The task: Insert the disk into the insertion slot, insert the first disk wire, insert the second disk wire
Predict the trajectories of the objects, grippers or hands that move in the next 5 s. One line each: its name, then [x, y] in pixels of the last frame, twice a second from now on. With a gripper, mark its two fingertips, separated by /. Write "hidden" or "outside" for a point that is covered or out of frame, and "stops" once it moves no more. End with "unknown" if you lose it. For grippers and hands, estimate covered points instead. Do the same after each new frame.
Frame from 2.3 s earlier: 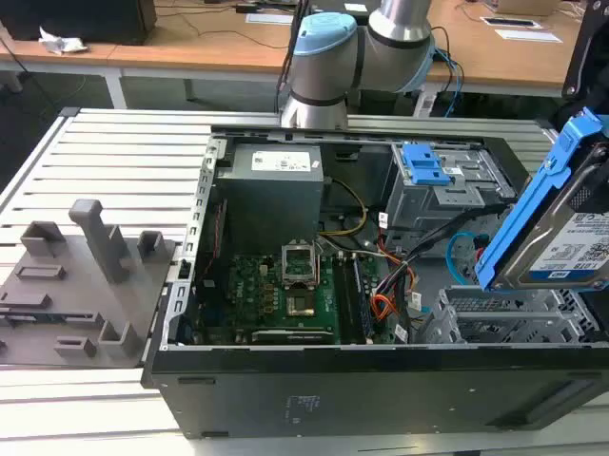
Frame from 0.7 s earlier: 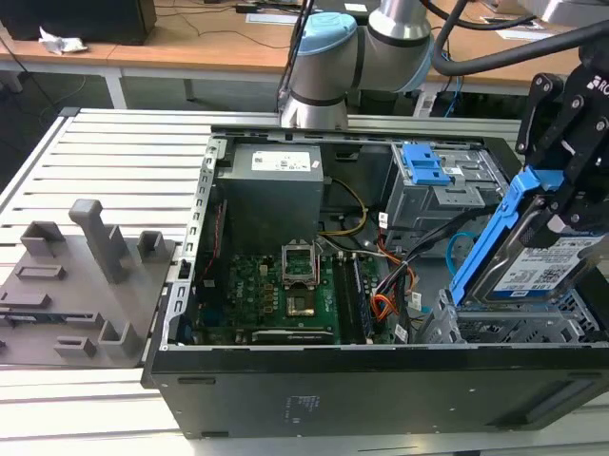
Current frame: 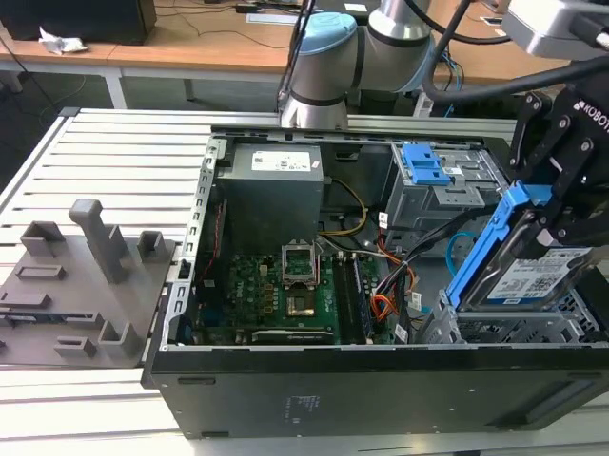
hard disk in blue caddy: [534, 254] [525, 267] [519, 276] [515, 282] [493, 314] [481, 331] stops
gripper: [513, 224]/[527, 248] [502, 240]/[515, 264] [496, 250]/[508, 274] [492, 255]/[504, 279] [491, 252]/[506, 282] [491, 253]/[505, 282] [497, 267]/[498, 268] [498, 267]/[498, 268] [512, 268]/[512, 269] [506, 277]/[506, 278] [502, 285]/[503, 285]

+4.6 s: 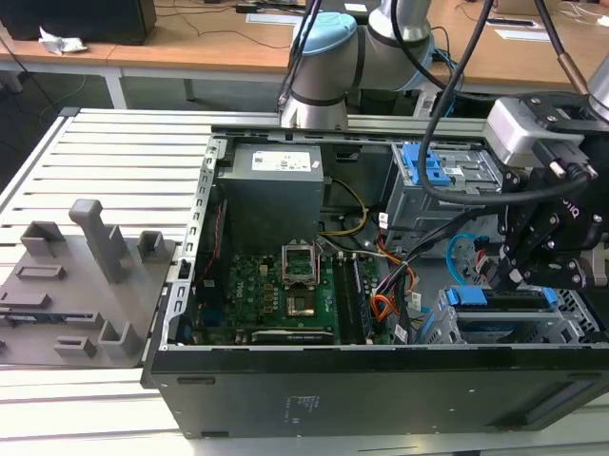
gripper: [505, 279]/[505, 280] [502, 285]/[503, 286] [503, 286]/[503, 286] [503, 286]/[503, 286] [503, 286]/[504, 287] [498, 276]/[508, 296] [500, 275]/[511, 298] [508, 274]/[520, 297] [517, 273]/[529, 295] [519, 269]/[531, 291] [518, 265]/[530, 287]

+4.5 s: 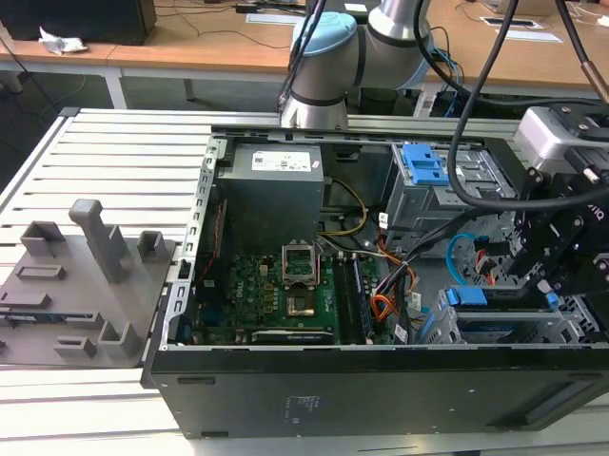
gripper: [519, 269]/[531, 291] [518, 265]/[530, 287] [518, 265]/[530, 287] [516, 262]/[528, 283] [514, 259]/[526, 280] [513, 257]/[525, 278] [511, 253]/[522, 274] [508, 249]/[519, 269] [506, 245]/[517, 265] [503, 239]/[513, 258] [501, 236]/[512, 255]

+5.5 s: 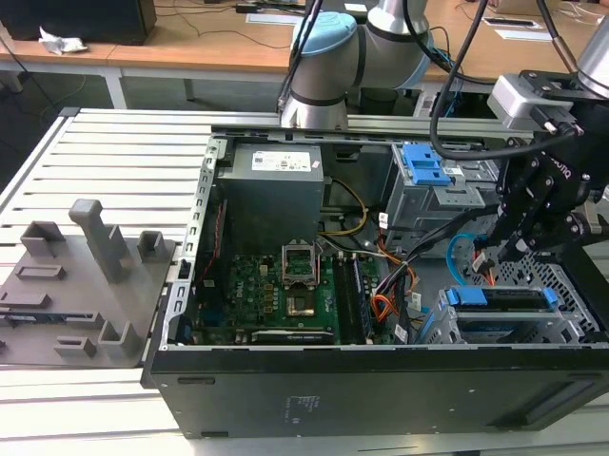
black power connector with red and orange wires: [493, 250] [495, 248] [495, 249] [495, 250] [495, 249] [495, 249] [495, 249] [501, 249] [508, 255] [516, 269] [521, 279]
gripper: [501, 236]/[511, 255] [501, 233]/[512, 252] [495, 233]/[505, 251] [492, 236]/[502, 255] [492, 236]/[502, 255] [495, 243]/[498, 250] [495, 243]/[498, 249] [497, 244]/[500, 249] [506, 246]/[510, 251] [515, 261]/[519, 267] [520, 271]/[524, 278]

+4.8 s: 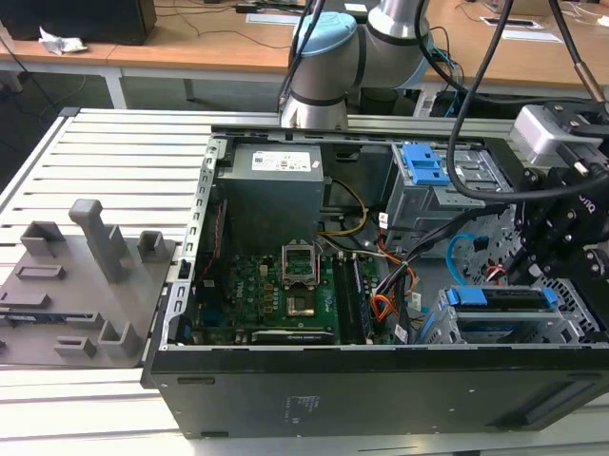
black power connector with red and orange wires: [521, 277] [521, 281] [521, 285] [522, 287] [523, 288] stops
gripper: [519, 268]/[522, 274] [520, 274]/[524, 281] [520, 276]/[523, 282] [522, 278]/[525, 284] [523, 280]/[527, 287] [524, 283]/[527, 290] [522, 284]/[526, 291] [522, 276]/[531, 294] [535, 259]/[546, 277] [539, 255]/[550, 273] [540, 258]/[548, 269]

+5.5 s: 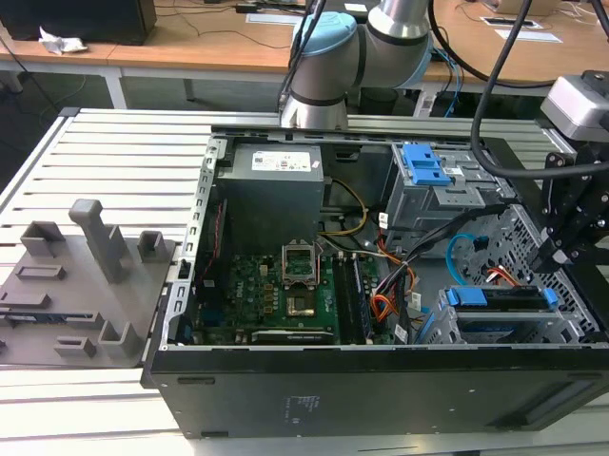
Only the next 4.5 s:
gripper: [544, 263]/[544, 264] [544, 264]/[544, 264] [532, 269]/[532, 269] [523, 271]/[523, 272] [523, 271]/[523, 272] [523, 272]/[523, 272] [519, 265]/[526, 279] [517, 261]/[529, 283] [523, 253]/[536, 275] [523, 252]/[536, 274]

